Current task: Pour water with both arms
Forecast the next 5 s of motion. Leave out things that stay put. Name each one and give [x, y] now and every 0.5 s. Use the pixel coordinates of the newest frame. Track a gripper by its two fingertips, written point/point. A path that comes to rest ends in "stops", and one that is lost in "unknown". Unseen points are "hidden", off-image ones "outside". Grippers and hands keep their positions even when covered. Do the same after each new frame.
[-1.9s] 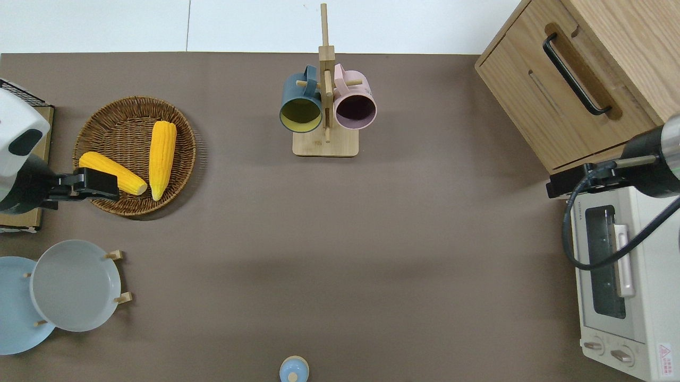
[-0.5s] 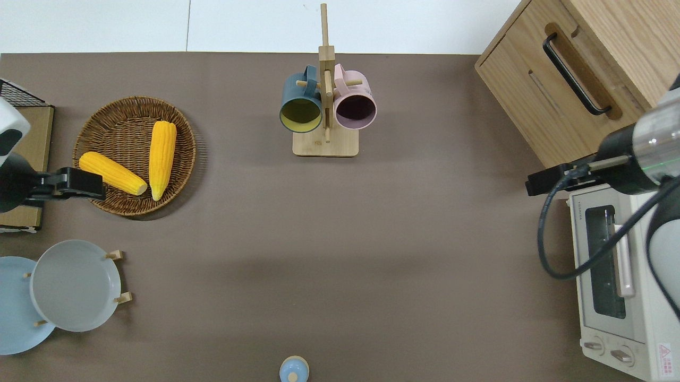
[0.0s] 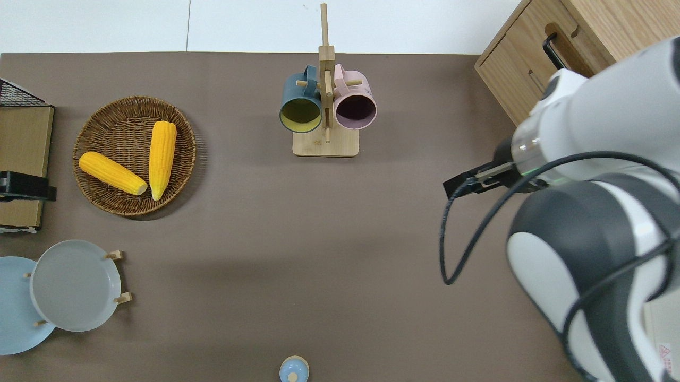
pink mug: [354, 100] [354, 100] [354, 100] [354, 100] [356, 96] [356, 96] [361, 95] [380, 91] [399, 86] [400, 98] [366, 144]
right gripper: [446, 194]/[444, 184] [383, 183]/[381, 173] [359, 138]/[357, 127] [361, 126]/[359, 115] [364, 122]/[362, 111] [364, 121]/[362, 110] [370, 119]/[368, 109] [389, 114]/[388, 102] [409, 108]/[408, 96] [408, 116]/[408, 106] [368, 153]/[371, 148]

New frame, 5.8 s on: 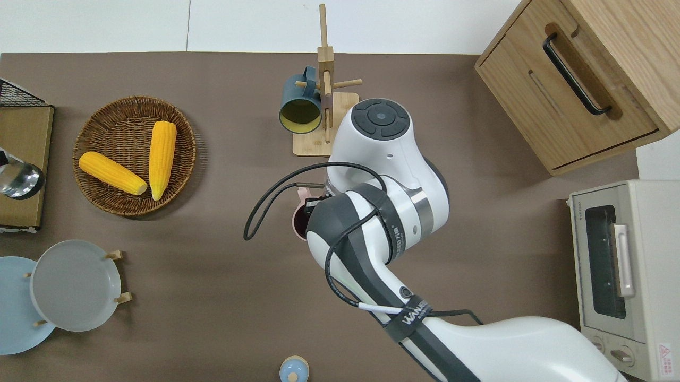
pink mug: [311, 216] [289, 216] [266, 216] [248, 216] stops
clear water bottle: [16, 178] [48, 195] [80, 211] [111, 225] [143, 231] [180, 241] [218, 260] [236, 275] [244, 286] stops
left gripper: [2, 193]/[8, 160] [36, 209]/[43, 179] [69, 226]/[78, 197] [102, 240]/[112, 213] [136, 245]/[147, 218] [174, 254]/[187, 229] [210, 271]/[229, 250] [225, 284]/[251, 268] [231, 289]/[259, 279] [234, 285]/[263, 279] [233, 280]/[263, 275]
right gripper: [304, 211]/[310, 216] [280, 209]/[286, 216] [257, 207]/[262, 215] [244, 203]/[248, 210] [271, 194]/[274, 190] [340, 183]/[340, 169] [463, 175]/[463, 158] [521, 181]/[520, 164] [526, 187]/[525, 169] [529, 185]/[529, 167] [533, 182]/[533, 163]

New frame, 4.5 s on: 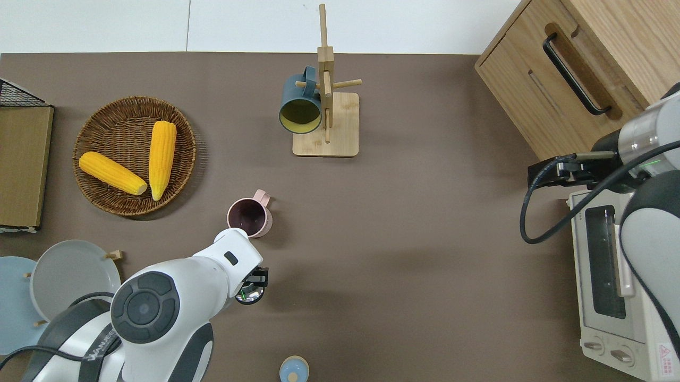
clear water bottle: [248, 288] [247, 286] [247, 284] [246, 281] [245, 278] [241, 276] [238, 276] [236, 277] [236, 275] stops
left gripper: [234, 284]/[263, 279] [233, 279]/[263, 275] [231, 274]/[263, 269] [230, 269]/[262, 265] [228, 266]/[262, 261] [223, 265]/[258, 262] stops
right gripper: [529, 185]/[529, 167] [533, 181]/[534, 163] [538, 178]/[539, 159] stops

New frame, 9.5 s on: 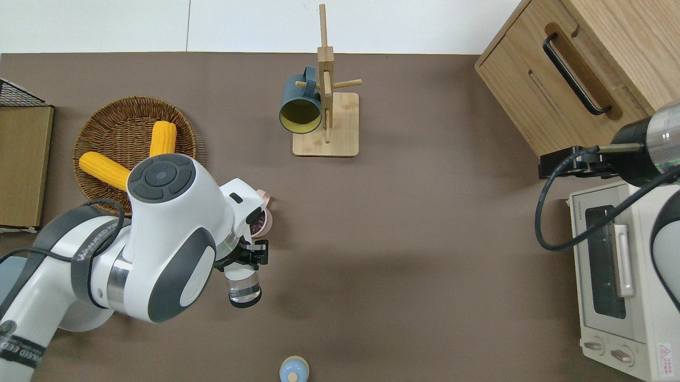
clear water bottle: [241, 280] [241, 281] [205, 253] [152, 215] [72, 169] hidden hidden hidden hidden hidden hidden
left gripper: [224, 268]/[259, 263] [226, 273]/[257, 265] [195, 256]/[216, 237] [145, 227]/[156, 200] [59, 181]/[67, 151] outside outside outside outside outside outside

